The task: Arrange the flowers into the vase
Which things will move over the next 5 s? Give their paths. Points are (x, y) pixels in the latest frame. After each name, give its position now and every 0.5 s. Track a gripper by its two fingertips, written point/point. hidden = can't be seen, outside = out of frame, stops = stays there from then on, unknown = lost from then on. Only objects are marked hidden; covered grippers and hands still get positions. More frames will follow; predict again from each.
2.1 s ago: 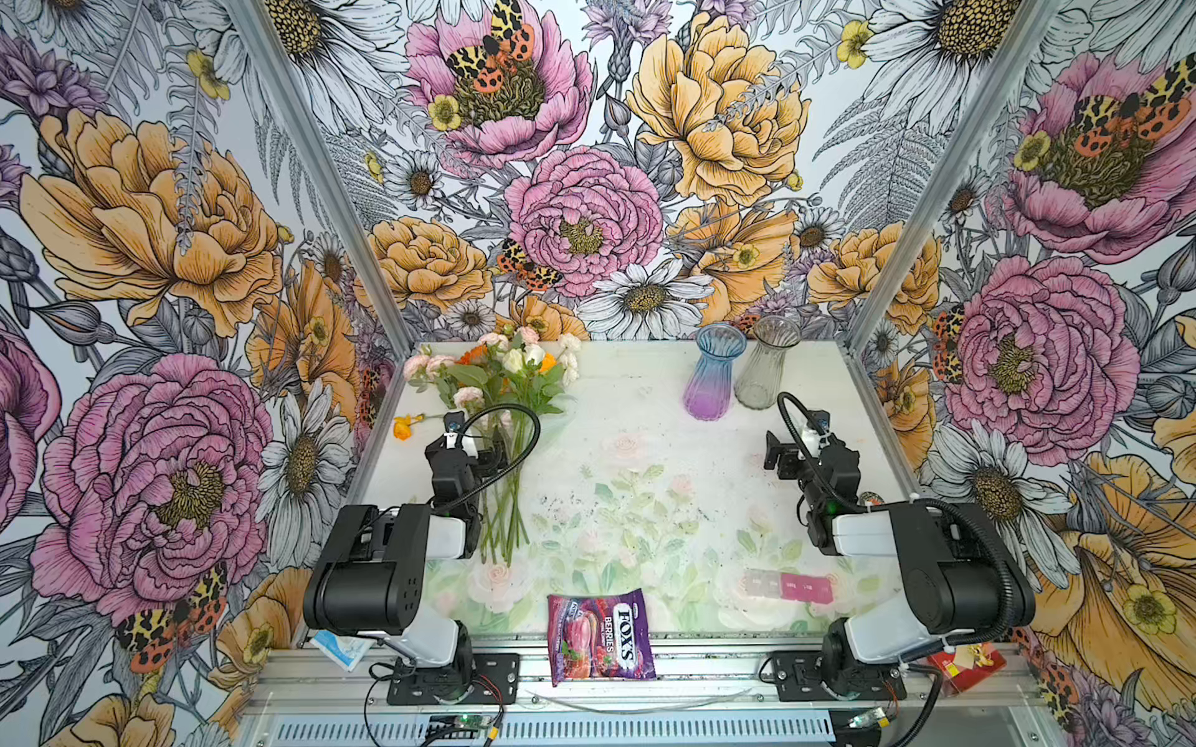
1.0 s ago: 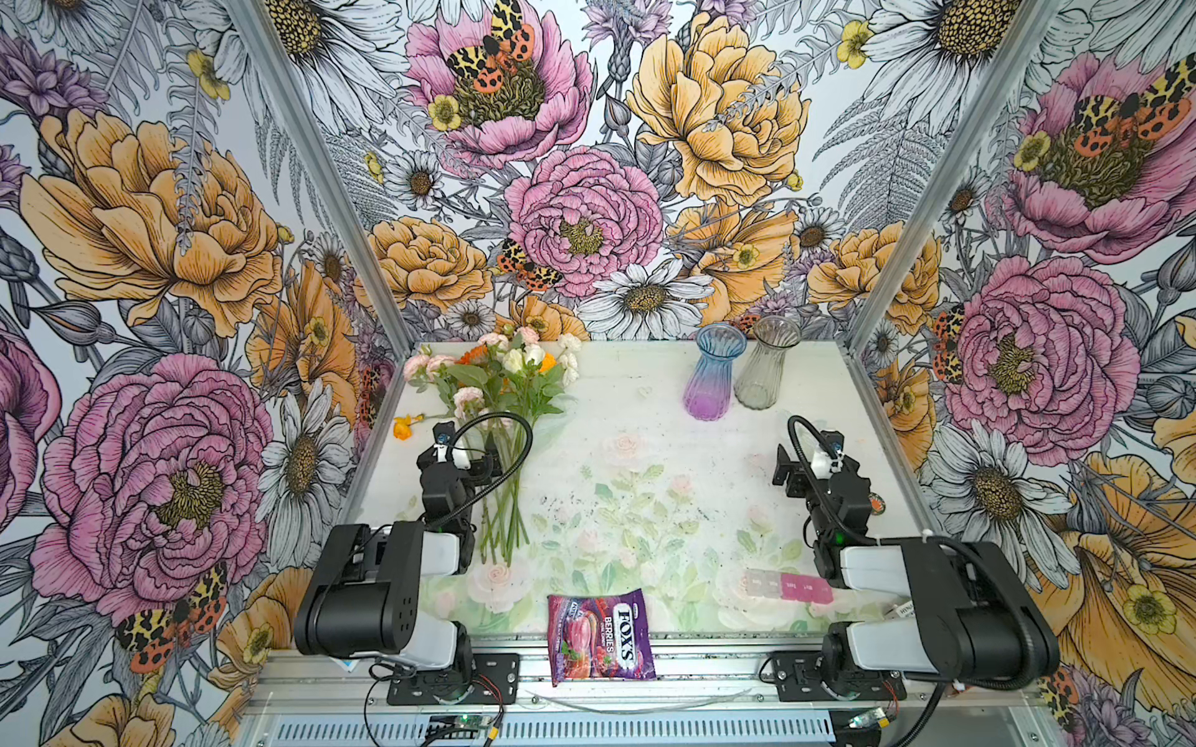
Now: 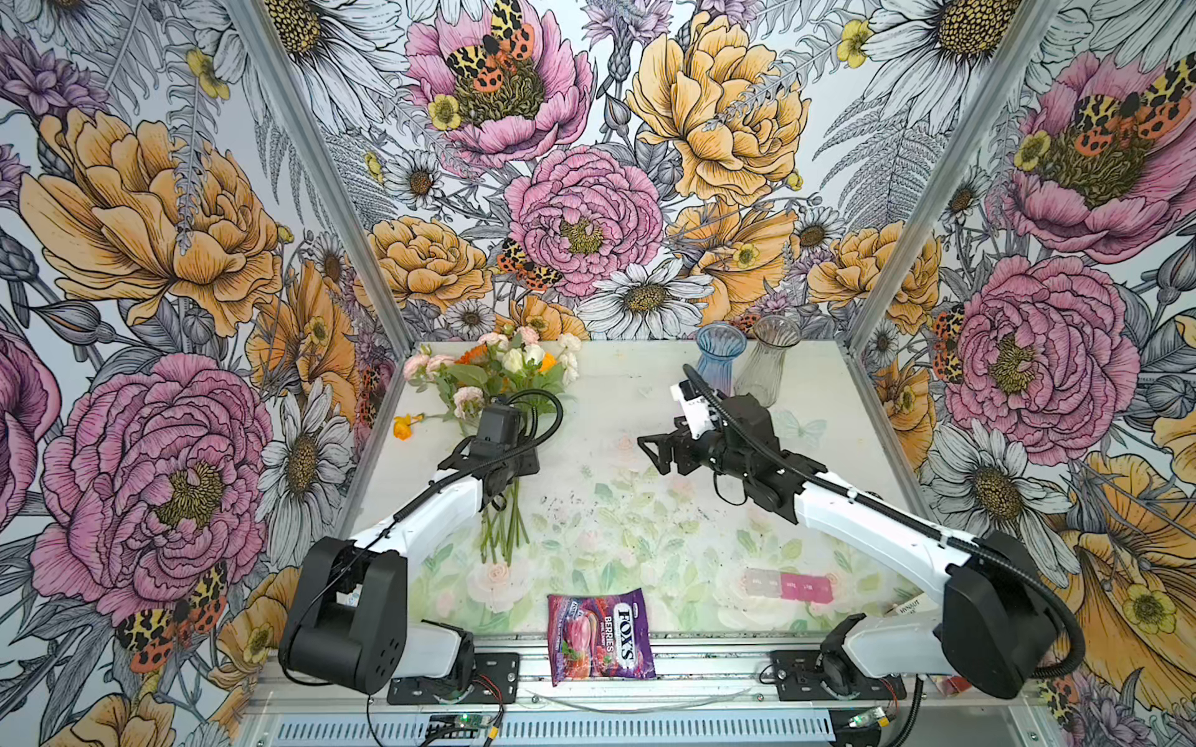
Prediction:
robot's left gripper: (509, 454)/(534, 450) (543, 446)/(578, 447) (599, 414)/(639, 440) (616, 389)/(647, 432) (619, 392)/(648, 436) stops
robot's right gripper: (639, 442)/(674, 423) (680, 402)/(723, 395) (699, 386)/(742, 381) (700, 373)/(743, 368) (695, 375)/(737, 370) (696, 376)/(738, 371) (699, 359)/(741, 356) (698, 356)/(736, 352) (700, 354)/(730, 350) (701, 357)/(729, 352) (691, 353)/(731, 345)

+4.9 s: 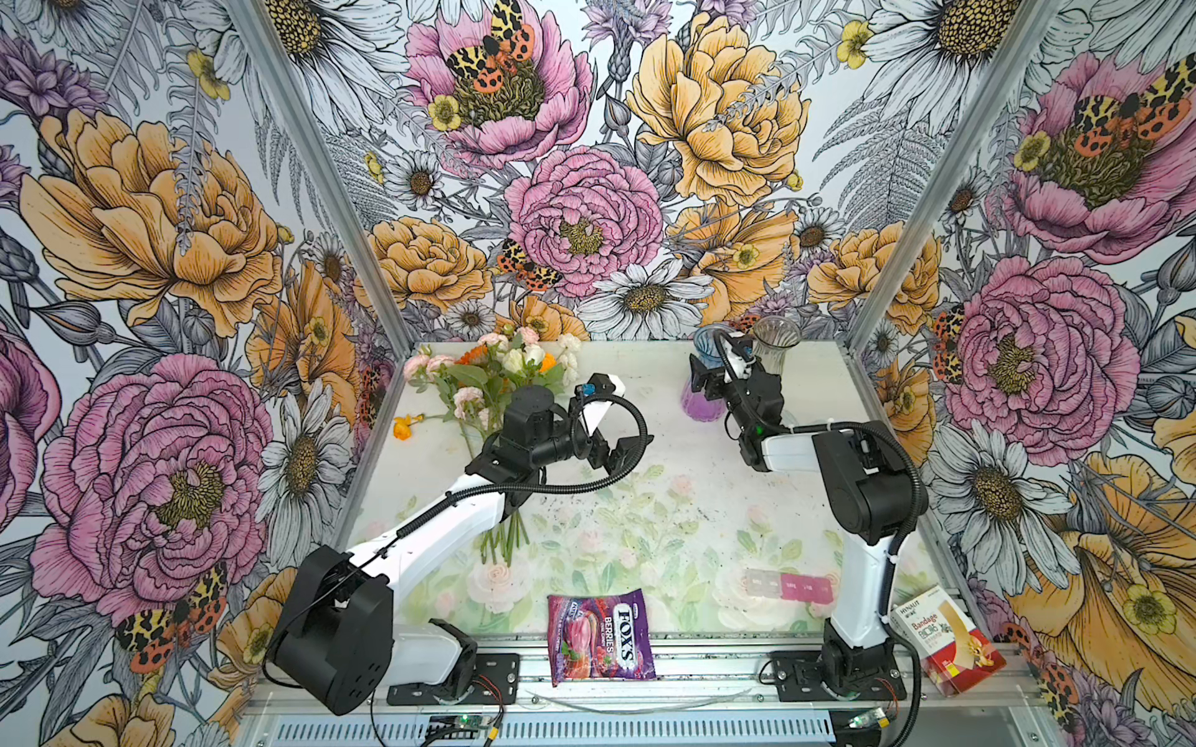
blue and purple glass vase: (708, 374) (706, 374) (706, 377) (696, 399) (664, 424) (635, 446) stops
robot's left gripper: (623, 396)/(652, 438) (624, 398)/(652, 438) (623, 399)/(652, 439) (628, 399)/(660, 441) (564, 463)/(610, 486) (548, 504)/(591, 519) (553, 507)/(596, 522) (550, 502)/(595, 517) (552, 491)/(598, 507) (529, 462)/(580, 469) (489, 459)/(529, 450)
robot's right gripper: (692, 354)/(732, 347) (692, 351)/(724, 345) (694, 354)/(722, 347) (679, 377)/(708, 368) (628, 421)/(656, 403) (617, 434)/(645, 416) (617, 433)/(649, 415) (617, 436)/(658, 413) (634, 457)/(674, 432) (686, 474)/(732, 450) (633, 415)/(670, 377)

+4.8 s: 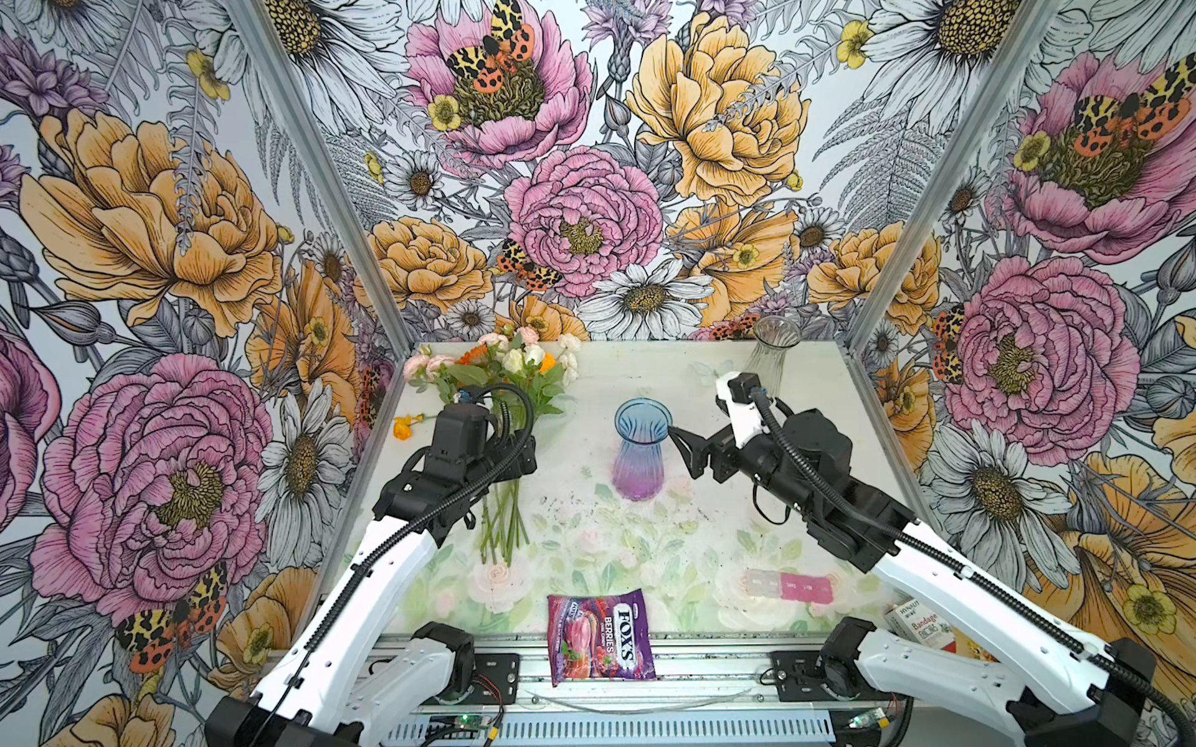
orange gerbera: (493, 426) (493, 426) (493, 426) (493, 426) (493, 426) (492, 423) (492, 421) (486, 380) (520, 265) (596, 242) (641, 299)
robot's left gripper: (489, 450)/(534, 441) (483, 461)/(519, 451) (487, 457)/(514, 449) (496, 450)/(518, 444) (500, 446)/(516, 441) (505, 449)/(516, 446) (510, 446)/(512, 446) (496, 421)/(498, 421) (558, 328)/(561, 328) (643, 325)/(645, 325) (652, 375)/(653, 376)
robot's right gripper: (669, 431)/(714, 401) (605, 413)/(635, 371) (611, 405)/(635, 367) (612, 408)/(642, 374) (611, 410)/(640, 376) (610, 411)/(639, 377) (610, 412)/(639, 377) (610, 412)/(639, 377) (622, 418)/(650, 380) (648, 457)/(678, 417) (652, 449)/(685, 410)

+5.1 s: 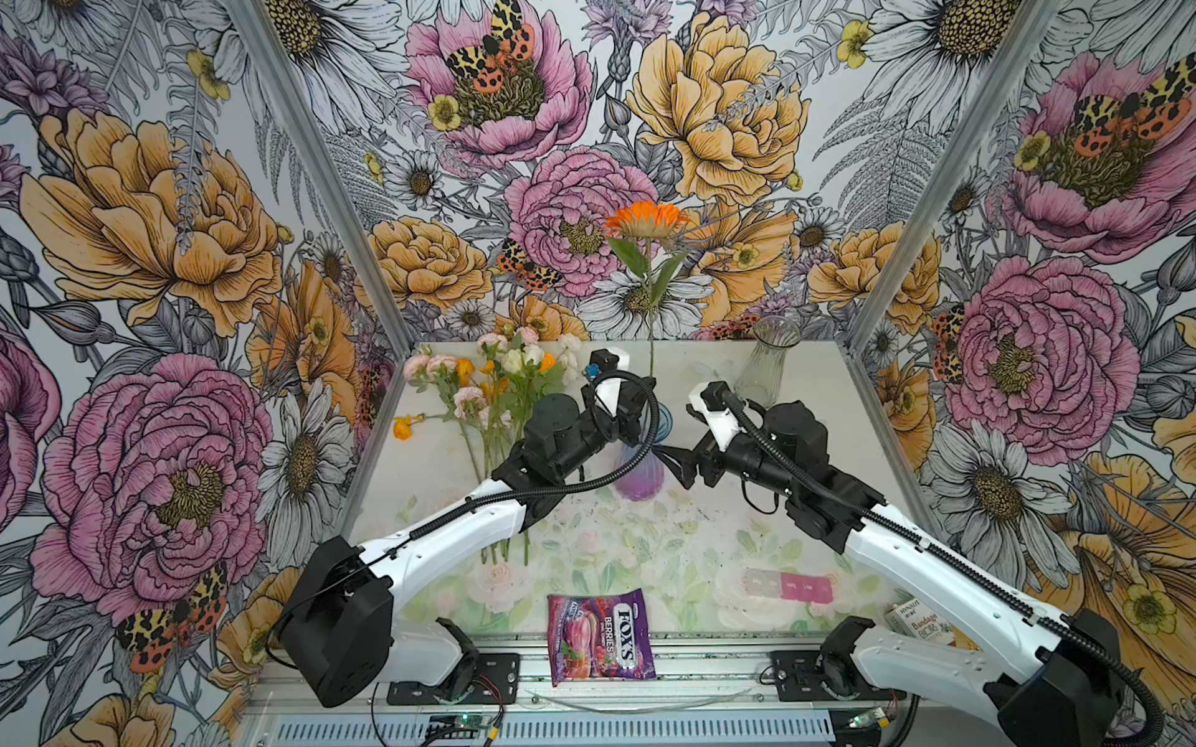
orange gerbera: (648, 314) (645, 347) (600, 368) (620, 368) stops
large cream rose: (518, 444) (518, 444) (518, 444) (518, 444) (518, 444) (518, 444) (520, 444) (514, 430) (497, 388) (506, 332) (509, 331)
small white rose: (518, 433) (518, 433) (518, 433) (518, 433) (518, 433) (518, 433) (518, 433) (516, 418) (501, 388) (509, 373) (541, 438)
robot's left gripper: (652, 380)/(654, 381) (642, 407)/(644, 408) (625, 404)/(649, 417) (561, 401)/(602, 411) (519, 458)/(539, 455) (527, 457)/(542, 455) (528, 461)/(532, 460) (521, 442)/(523, 442) (507, 418)/(509, 418) (530, 397)/(532, 397) (508, 402)/(510, 402)
robot's right gripper: (653, 447)/(687, 409) (651, 444)/(685, 407) (650, 445)/(684, 408) (648, 450)/(680, 412) (621, 477)/(649, 433) (619, 480)/(647, 434) (620, 479)/(648, 433) (620, 478)/(649, 432) (624, 471)/(655, 426) (644, 452)/(678, 414) (651, 445)/(685, 411)

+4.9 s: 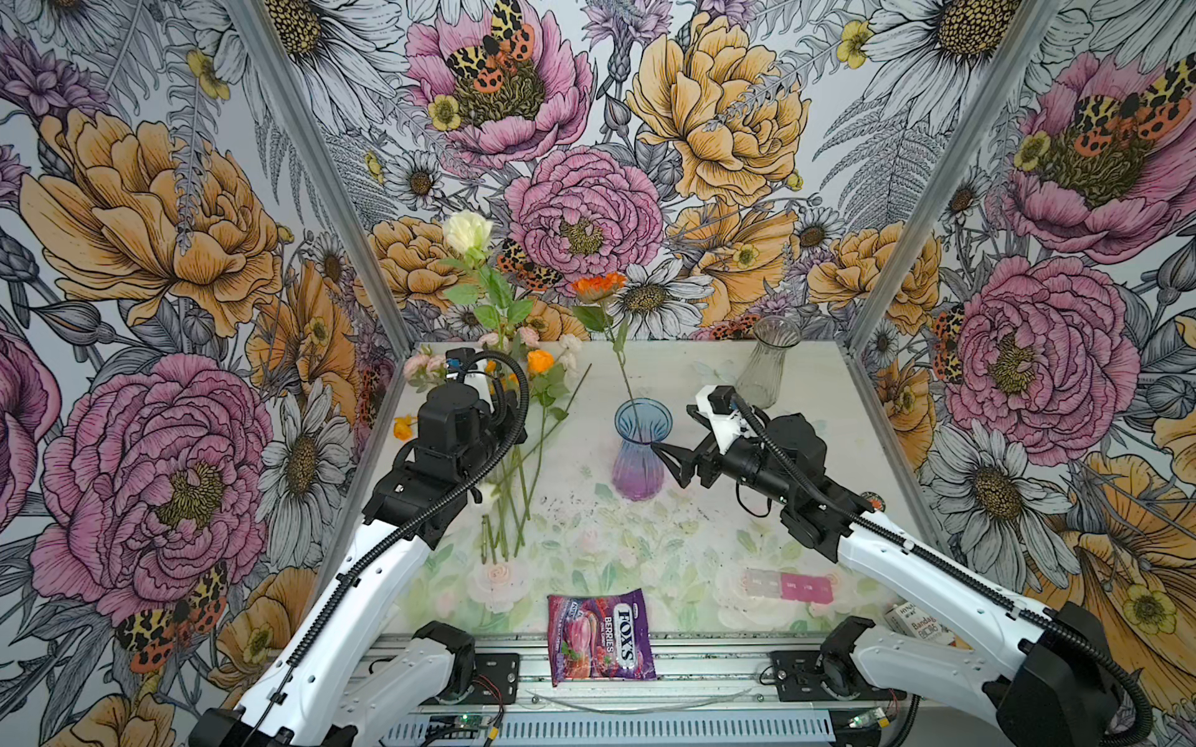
large cream rose: (495, 340) (564, 295) (625, 263) (667, 289) (683, 347) (688, 363) stops
small white rose: (536, 433) (561, 455) (574, 467) stops
yellow-orange rose: (538, 433) (538, 433) (538, 433) (538, 433) (538, 433) (538, 433) (538, 433) (538, 433) (538, 433) (518, 397) (514, 338)
robot's left gripper: (511, 394)/(513, 394) (543, 396)/(545, 396) (640, 344)/(642, 345) (662, 357)/(664, 358) (660, 403)/(663, 404) (635, 396)/(651, 405) (530, 398)/(551, 396) (542, 438)/(560, 436) (548, 441)/(549, 441) (525, 410)/(527, 410) (499, 379)/(501, 379)
robot's right gripper: (651, 444)/(686, 410) (651, 445)/(685, 410) (663, 439)/(699, 407) (663, 438)/(699, 407) (663, 438)/(698, 406) (663, 437)/(698, 406) (663, 433)/(702, 407) (649, 481)/(681, 447) (636, 498)/(661, 454) stops

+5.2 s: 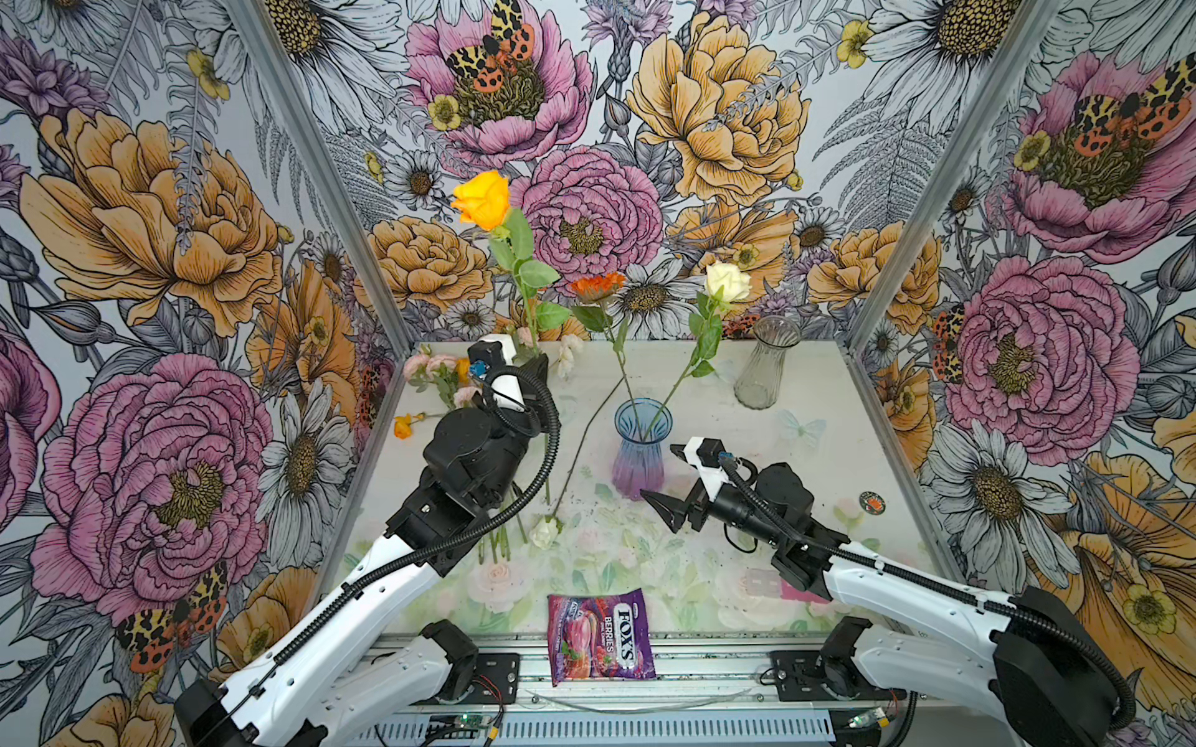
yellow-orange rose: (520, 314) (625, 267) (647, 289) (655, 331) (664, 356) stops
robot's left gripper: (542, 357)/(544, 357) (651, 308)/(654, 309) (655, 321)/(658, 322) (654, 369)/(656, 370) (641, 384)/(659, 391) (599, 385)/(644, 400) (470, 428)/(496, 419) (493, 450)/(505, 446) (498, 447)/(507, 444) (500, 448)/(502, 447) (494, 425)/(497, 424)
robot's right gripper: (641, 490)/(670, 449) (650, 482)/(681, 444) (652, 481)/(683, 442) (653, 480)/(684, 442) (653, 480)/(684, 442) (654, 481)/(684, 442) (626, 512)/(652, 465) (607, 534)/(628, 484) stops

